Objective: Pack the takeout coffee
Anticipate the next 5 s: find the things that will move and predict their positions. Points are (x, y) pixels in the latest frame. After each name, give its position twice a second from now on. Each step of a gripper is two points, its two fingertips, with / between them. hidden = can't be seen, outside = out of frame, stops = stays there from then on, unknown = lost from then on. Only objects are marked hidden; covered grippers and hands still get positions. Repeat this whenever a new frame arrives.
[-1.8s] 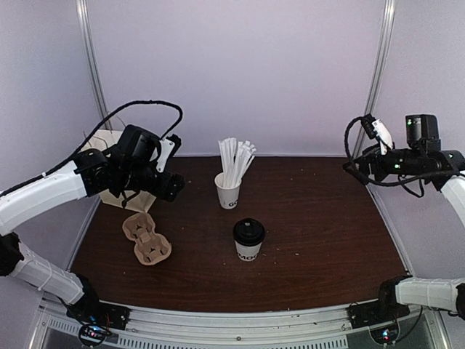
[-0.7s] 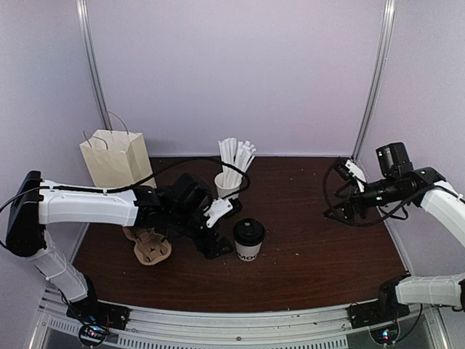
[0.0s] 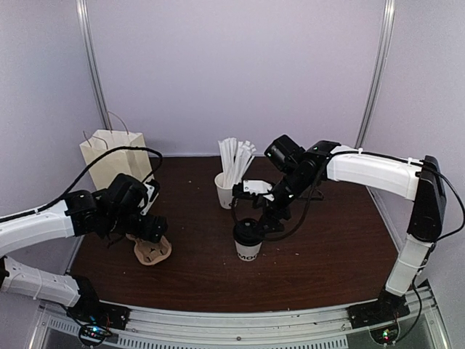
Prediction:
white coffee cup with black lid: (248, 239) (247, 239) (246, 240) (249, 239) (266, 228) (320, 206) (339, 207) stops
robot's left gripper: (142, 217)/(166, 226) (137, 219)/(162, 228) (137, 219)/(161, 228) (138, 221)/(163, 230) (140, 220)/(164, 228) (145, 220)/(169, 229) (143, 212)/(168, 222) (94, 146)/(117, 147) (109, 129)/(124, 128) (125, 141)/(136, 142) (135, 147)/(136, 147)
robot's right gripper: (256, 234)/(254, 209) (254, 245)/(251, 221) (251, 241)/(249, 219) (247, 241)/(247, 220) (263, 225)/(265, 207) (327, 198)/(336, 187) (332, 198)/(348, 188) (333, 190)/(348, 176) (327, 208)/(338, 193) (327, 210)/(337, 195) (326, 211)/(336, 196)

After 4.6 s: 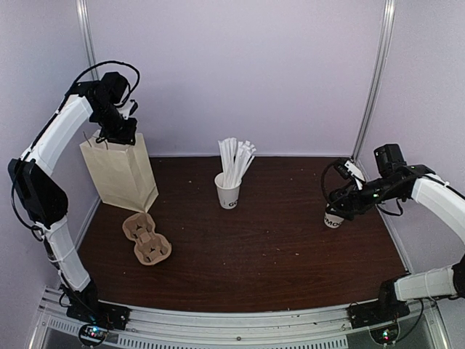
cream paper bag with handles: (121, 169) (129, 170) (165, 180) (188, 196) (216, 211) (236, 223) (239, 225) (241, 223) (243, 220) stops
robot's left gripper: (127, 143)/(135, 144) (141, 146)/(141, 146) (177, 151)/(177, 151) (196, 171)/(196, 171) (234, 190)/(234, 190) (261, 190)/(274, 195) (210, 136)/(227, 143) (155, 176)/(174, 184) (144, 189)/(162, 198) (145, 194)/(163, 203) (144, 209)/(160, 216)
robot's right gripper: (326, 211)/(336, 196) (326, 211)/(336, 196) (326, 212)/(335, 197) (326, 212)/(335, 197) (325, 212)/(335, 198) (326, 212)/(335, 198) (313, 183)/(317, 163) (263, 190)/(270, 173) (261, 190)/(268, 181) (262, 189)/(271, 176) (264, 180)/(264, 180)

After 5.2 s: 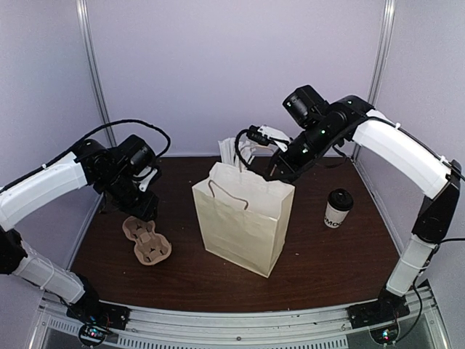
cream paper bag with handles: (243, 218) (255, 211) (255, 214) (257, 218) (254, 217) (252, 225) (252, 239) (247, 235) stops
brown cardboard cup carrier: (147, 238) (147, 238) (147, 238) (147, 238) (147, 231) (152, 185) (165, 144) (184, 136) (210, 132) (244, 152) (252, 153)
robot's left gripper: (140, 211)/(155, 217) (139, 233)/(154, 231) (135, 236)/(148, 232) (139, 238)/(149, 234) (141, 236)/(148, 233) (150, 184)/(157, 182) (157, 135)/(160, 136) (179, 140)/(180, 143) (207, 125)/(206, 129) (242, 148)/(239, 154) (250, 147)/(247, 154)
robot's right gripper: (267, 178)/(267, 178) (279, 171)/(279, 171) (279, 177)/(279, 177) (278, 179)/(278, 179) (278, 178)/(278, 178) (275, 185)/(275, 185) (268, 196)/(268, 196) (266, 195)/(266, 190) (314, 165)/(310, 152) (329, 190)/(324, 177) (296, 225)/(282, 201)

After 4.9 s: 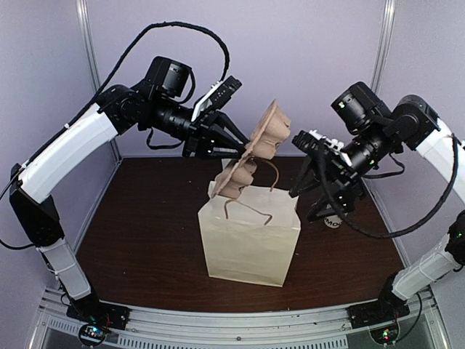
cream paper bag with handles: (249, 233) (249, 233) (249, 233) (247, 235) (245, 236) (244, 237) (241, 236) (238, 234) (233, 233) (231, 233) (225, 230)
brown cardboard cup carrier: (251, 152) (256, 157) (256, 177) (255, 194) (251, 201) (247, 206) (244, 205) (239, 206) (238, 214) (237, 215) (230, 211)
robot's left gripper: (249, 148)/(247, 155) (253, 152)/(250, 158) (257, 186)/(255, 193) (255, 191)/(253, 198) (249, 202)/(248, 210) (245, 207)/(244, 215) (243, 206)/(242, 214) (237, 206)/(236, 215) (234, 214)/(233, 222) (236, 214)/(235, 222) (229, 209)/(229, 217)
robot's right gripper: (307, 219)/(291, 196) (278, 249)/(263, 216) (296, 255)/(271, 221) (325, 243)/(294, 208) (339, 232)/(316, 197) (320, 244)/(300, 215) (300, 251)/(282, 224) (303, 245)/(287, 217) (310, 239)/(293, 209) (312, 238)/(295, 207) (296, 245)/(277, 216)

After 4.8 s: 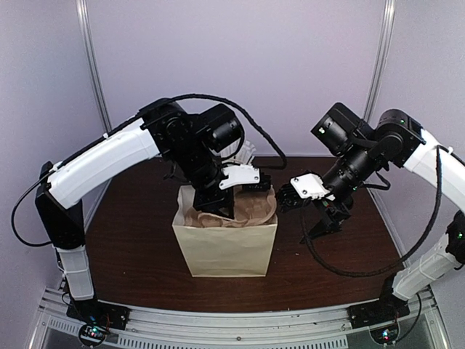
cream paper bag with handles: (226, 230) (225, 230) (222, 234) (220, 233) (217, 232) (216, 232) (215, 234) (215, 235) (216, 236) stops
brown cardboard cup carrier: (232, 211) (227, 210) (220, 212) (219, 218) (217, 226) (217, 236) hidden hidden hidden hidden hidden
robot's left gripper: (231, 211)/(231, 219) (228, 208)/(228, 216) (217, 207)/(218, 215) (215, 214)/(216, 222) (217, 222)/(218, 230) (216, 232)/(217, 239) (216, 239)/(217, 246) (218, 239)/(219, 246) (216, 241)/(218, 250) (218, 234)/(221, 246) (220, 222)/(224, 235)
robot's right gripper: (301, 243)/(283, 213) (288, 248)/(270, 219) (279, 235)/(269, 205) (277, 232)/(269, 202) (285, 235)/(273, 202) (305, 233)/(291, 197) (305, 233)/(291, 197) (299, 232)/(286, 197) stops

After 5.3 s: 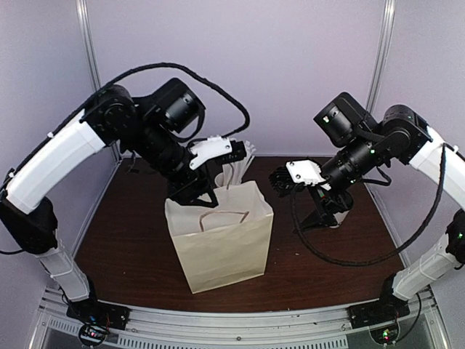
cream paper bag with handles: (219, 236) (219, 236) (221, 237) (223, 238) (225, 235) (232, 221) (240, 208) (245, 212) (248, 225) stops
robot's left gripper: (212, 190)/(216, 206) (195, 174)/(205, 193) (206, 165)/(214, 177) (183, 145)/(195, 164) (216, 167)/(216, 167) (228, 125)/(228, 125) (232, 128)/(232, 128) (223, 118)/(237, 137) (209, 144)/(224, 164) (214, 176)/(223, 187) (225, 185)/(225, 185)
robot's right gripper: (294, 231)/(280, 196) (257, 226)/(245, 198) (233, 212)/(233, 212) (233, 212)/(233, 212) (234, 208)/(234, 208) (249, 156)/(249, 156) (250, 153)/(250, 153) (251, 174)/(246, 140) (270, 198)/(263, 164) (271, 229)/(265, 205) (264, 218)/(264, 218)

